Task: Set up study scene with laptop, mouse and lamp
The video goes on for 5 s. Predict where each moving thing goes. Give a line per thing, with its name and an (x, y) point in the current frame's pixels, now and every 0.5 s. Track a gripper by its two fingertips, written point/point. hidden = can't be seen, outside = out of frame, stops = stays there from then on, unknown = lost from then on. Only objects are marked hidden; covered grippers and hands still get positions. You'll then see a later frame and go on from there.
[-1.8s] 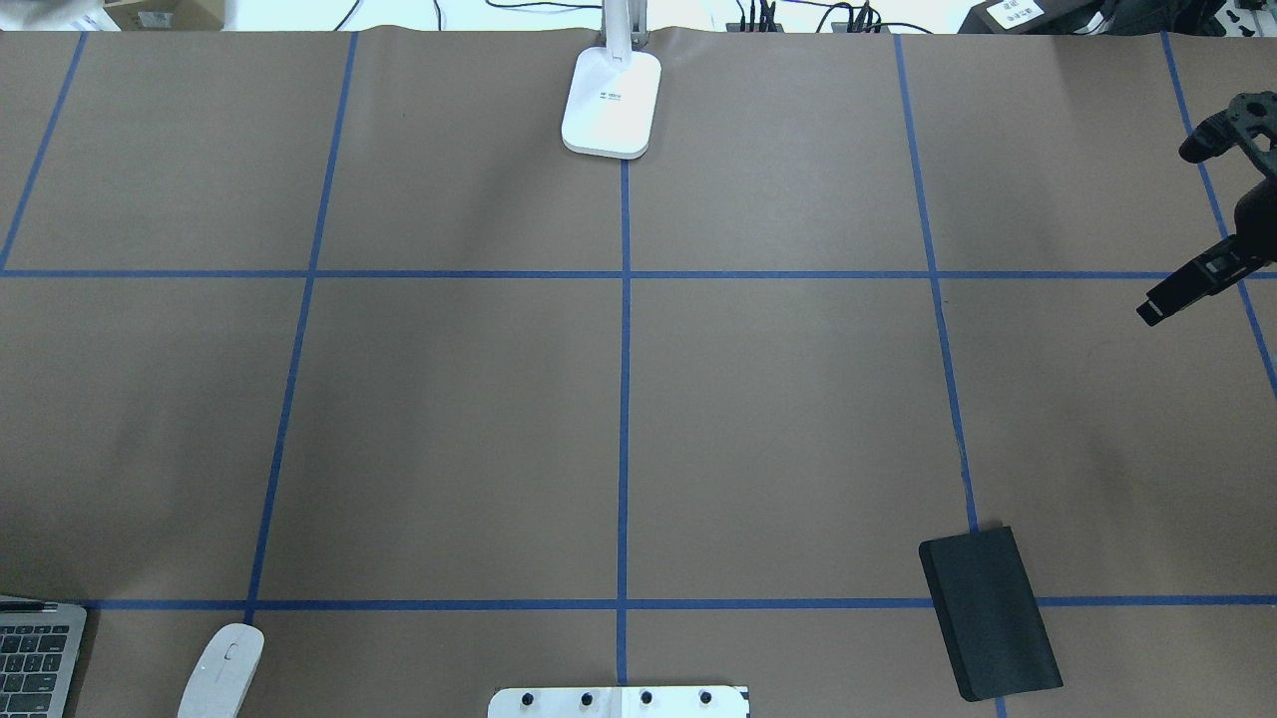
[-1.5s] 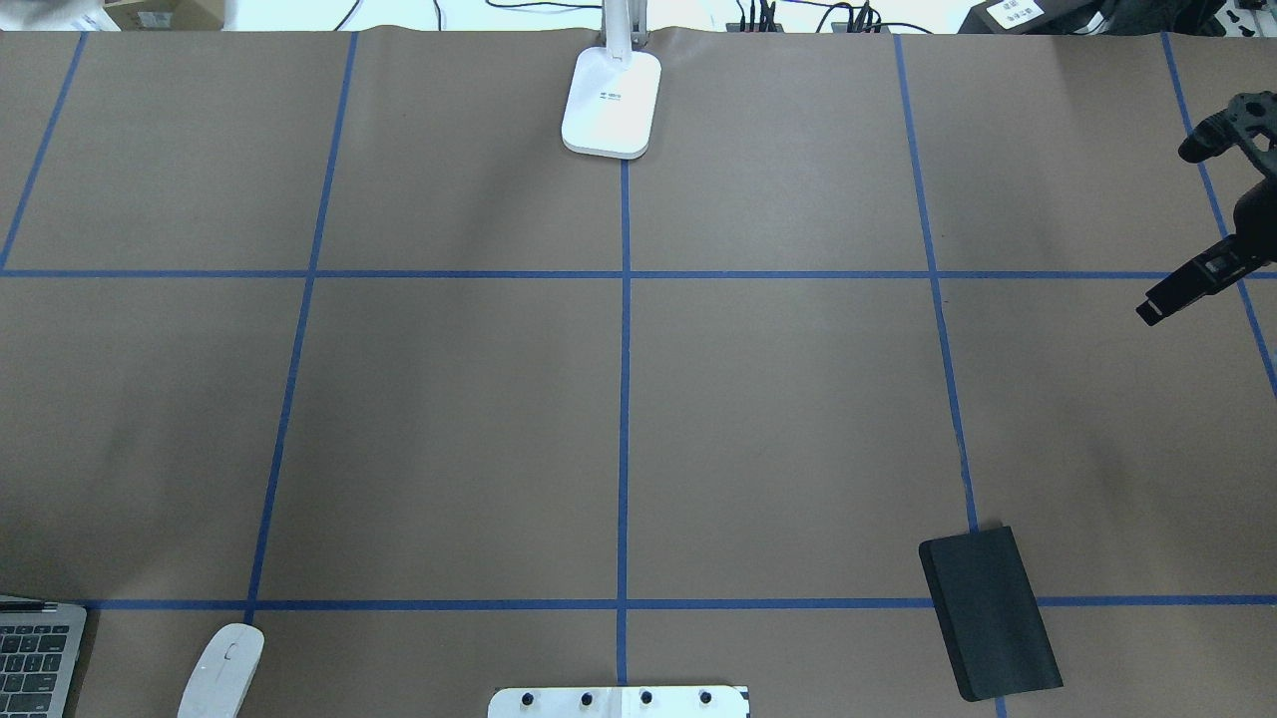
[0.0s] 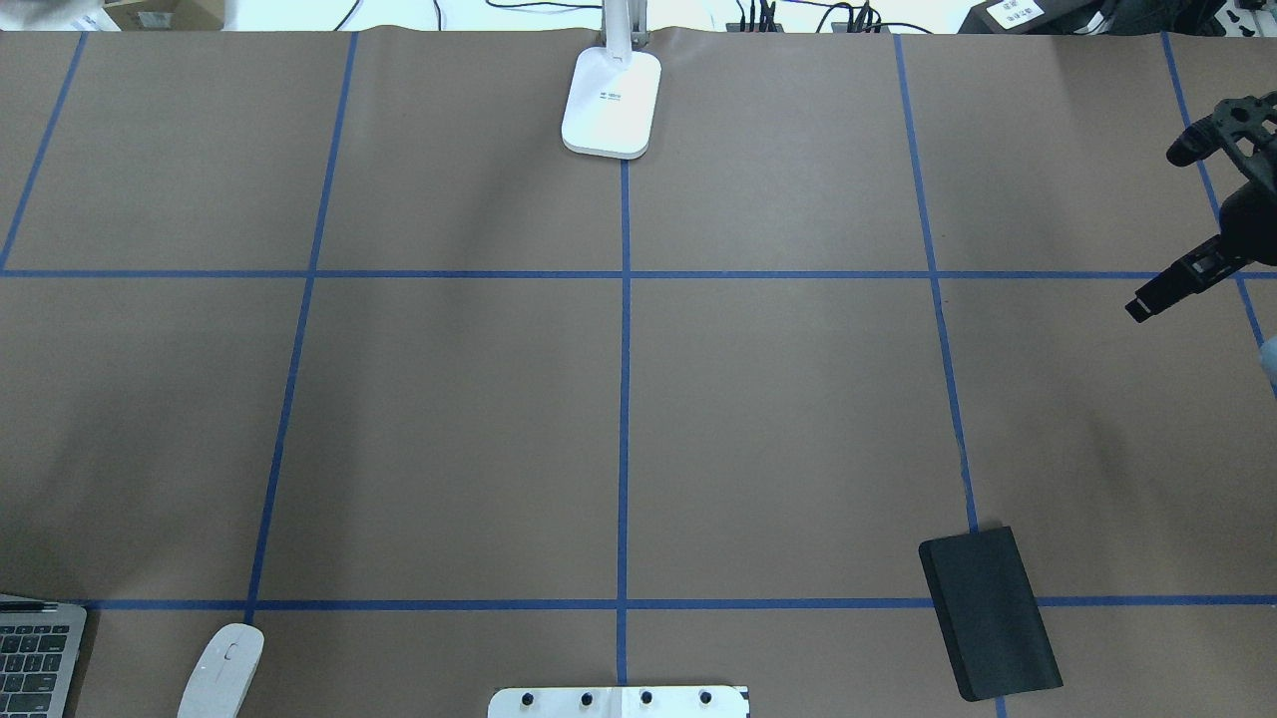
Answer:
grey open laptop: (32, 658) (32, 655) (32, 637) (32, 621) (38, 595) (57, 513) (141, 364) (245, 267) (326, 246) (407, 225) (429, 230)
robot's left gripper: outside outside outside outside outside outside outside (126, 171)/(125, 175) (239, 129)/(238, 133) (306, 102)/(305, 106) (323, 104)/(323, 108)
robot's right gripper: (1135, 313)/(1198, 278) (1135, 313)/(1197, 277) (1136, 312)/(1198, 276) (1136, 312)/(1198, 276) (1124, 295)/(1187, 257) (1129, 297)/(1192, 258) (1157, 332)/(1227, 299) (1161, 338)/(1233, 310) (1152, 340)/(1226, 318) stops

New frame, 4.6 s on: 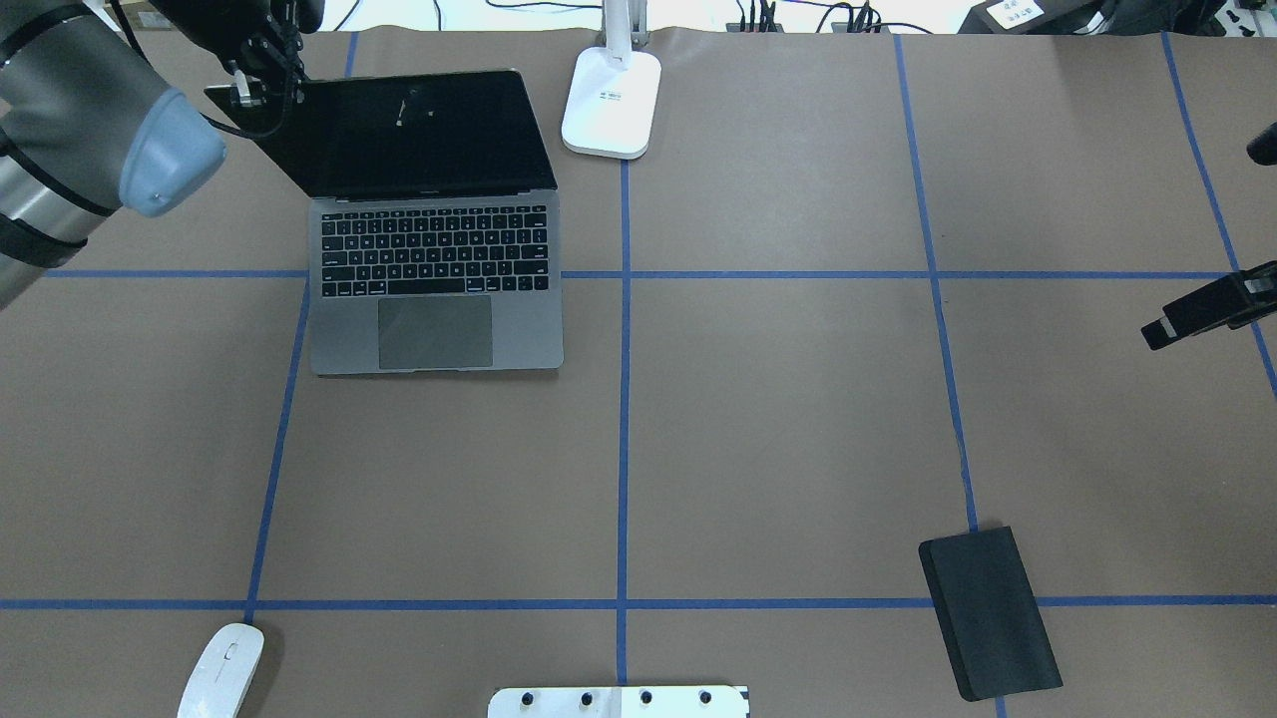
grey open laptop: (423, 221) (430, 232) (438, 244) stops
robot's left gripper: (311, 101)/(310, 105) (328, 109)/(328, 113) (355, 131)/(355, 135) (363, 131)/(362, 140) (353, 91)/(358, 152) (253, 135)/(287, 209) (130, 248)/(195, 293) (121, 364)/(198, 388) (150, 437)/(227, 460) (145, 446)/(222, 469) (146, 446)/(222, 470)
robot's right gripper: (1148, 339)/(1223, 320) (1148, 339)/(1223, 320) (1147, 339)/(1222, 320) (1147, 339)/(1221, 321) (1133, 341)/(1208, 327) (1035, 408)/(1113, 401) (987, 468)/(1066, 459) (968, 514)/(1042, 497) (957, 538)/(1028, 521) (976, 557)/(1046, 540) (975, 569)/(1041, 553)

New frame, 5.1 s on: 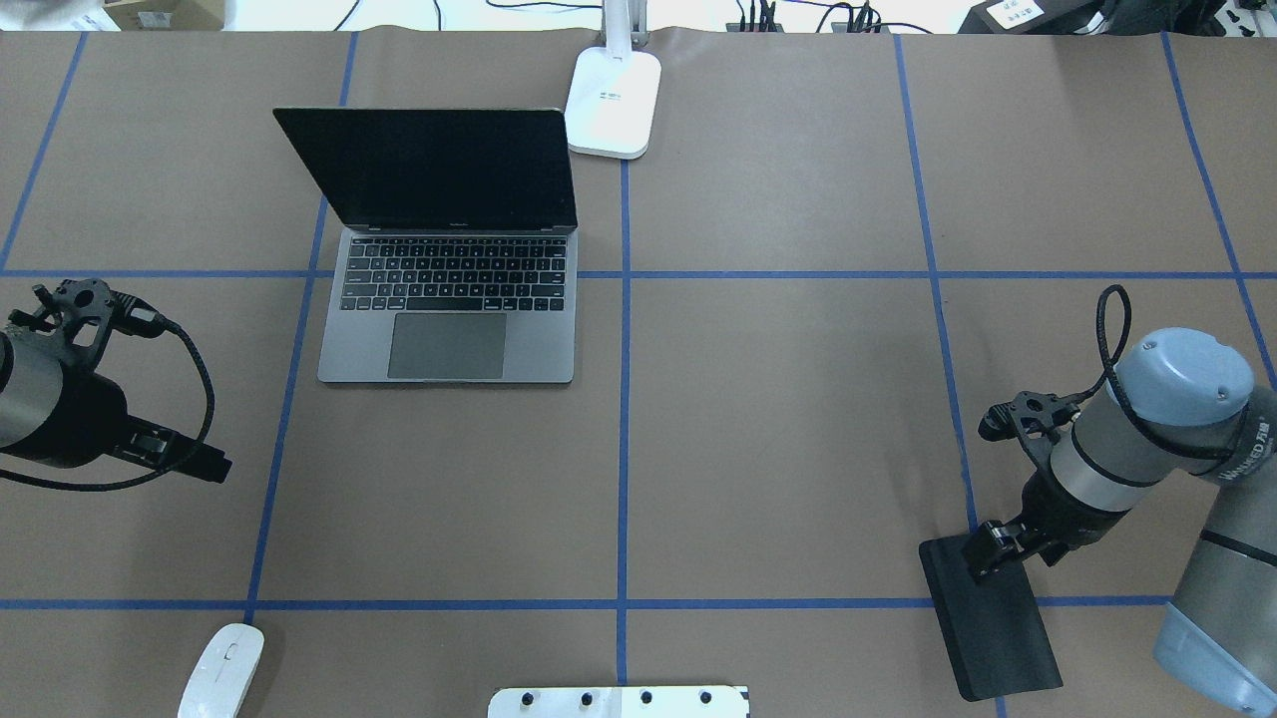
black mouse pad: (990, 612) (990, 612) (988, 614) (986, 616) (981, 622) (978, 619) (962, 557) (934, 453) (877, 344) (815, 227) (774, 162)
robot's left gripper: (146, 447)/(222, 470) (146, 447)/(222, 471) (148, 450)/(224, 474) (149, 451)/(225, 475) (150, 450)/(225, 475) (150, 450)/(225, 475) (135, 458)/(212, 481) (108, 500)/(193, 514) (157, 561)/(243, 571) (157, 595)/(243, 606) (157, 610)/(242, 622)
robot's right gripper: (975, 573)/(1040, 557) (976, 587)/(1037, 570) (980, 591)/(1037, 573) (986, 593)/(1032, 579) (996, 595)/(1016, 589) (1003, 586)/(1005, 585) (993, 533)/(995, 532) (941, 409)/(943, 409) (872, 310)/(874, 310) (822, 193)/(825, 192) (773, 107)/(776, 106)

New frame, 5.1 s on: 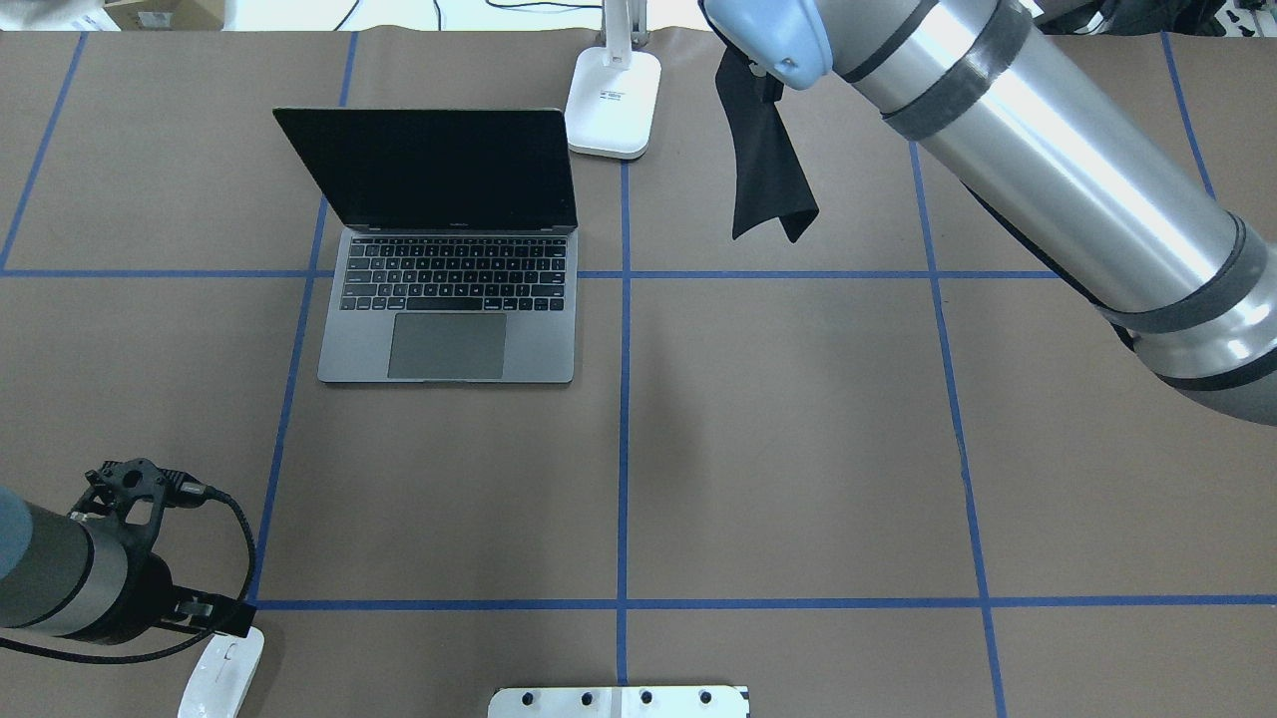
black mouse pad: (764, 148) (724, 177) (726, 231) (732, 285) stops
white computer mouse: (221, 674) (221, 674) (221, 674) (221, 674) (221, 674) (221, 674) (221, 674) (221, 674) (223, 678) (258, 640) (296, 596)
robot's left gripper: (157, 611)/(243, 624) (160, 612)/(245, 626) (165, 611)/(247, 625) (164, 637)/(245, 654) (177, 649)/(255, 668) (191, 649)/(261, 666) (201, 652)/(256, 666) (202, 655)/(256, 669) (208, 660)/(256, 672) (223, 658)/(271, 670) (275, 594)/(322, 604)
robot's right gripper: (765, 97)/(768, 96) (759, 90)/(767, 89) (741, 93)/(809, 79) (752, 107)/(847, 82) (751, 120)/(843, 92) (747, 127)/(839, 97) (740, 135)/(831, 104) (739, 140)/(830, 108) (739, 146)/(830, 113) (740, 148)/(831, 114) (752, 155)/(842, 120)

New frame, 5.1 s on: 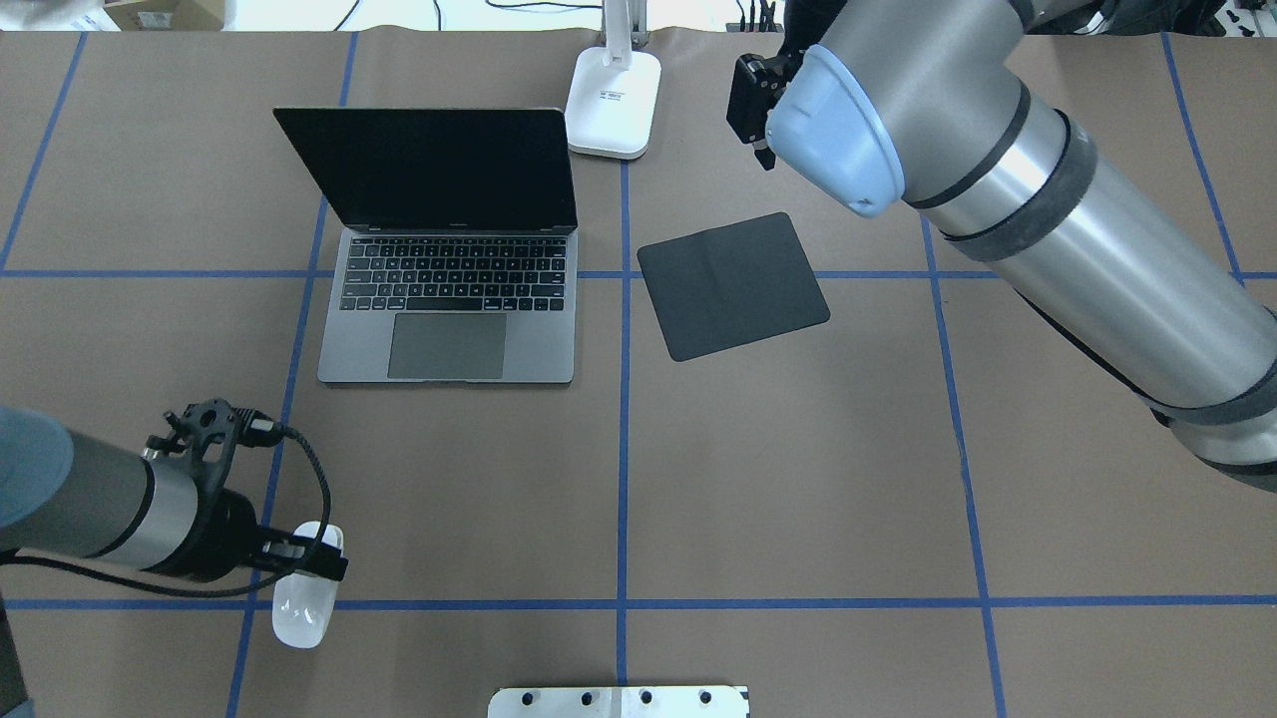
white computer mouse: (307, 584) (374, 500) (511, 388) (600, 339) (656, 307) (697, 277) stops
robot's left gripper: (292, 564)/(339, 572) (387, 453)/(435, 455) (490, 365)/(541, 363) (585, 311)/(635, 308) (653, 270)/(701, 267) (672, 256)/(719, 254) (668, 251)/(716, 249) (665, 252)/(722, 250) (631, 261)/(705, 262) (489, 277)/(568, 288) (249, 200)/(326, 222)
robot's right gripper: (764, 160)/(854, 125) (814, 164)/(904, 127) (905, 142)/(999, 108) (993, 138)/(1087, 106) (1015, 141)/(1110, 111) (1032, 147)/(1128, 119) (1037, 146)/(1133, 118) (1040, 142)/(1137, 114) (1047, 121)/(1144, 93) (1053, 116)/(1149, 89) (1139, 127)/(1238, 111)

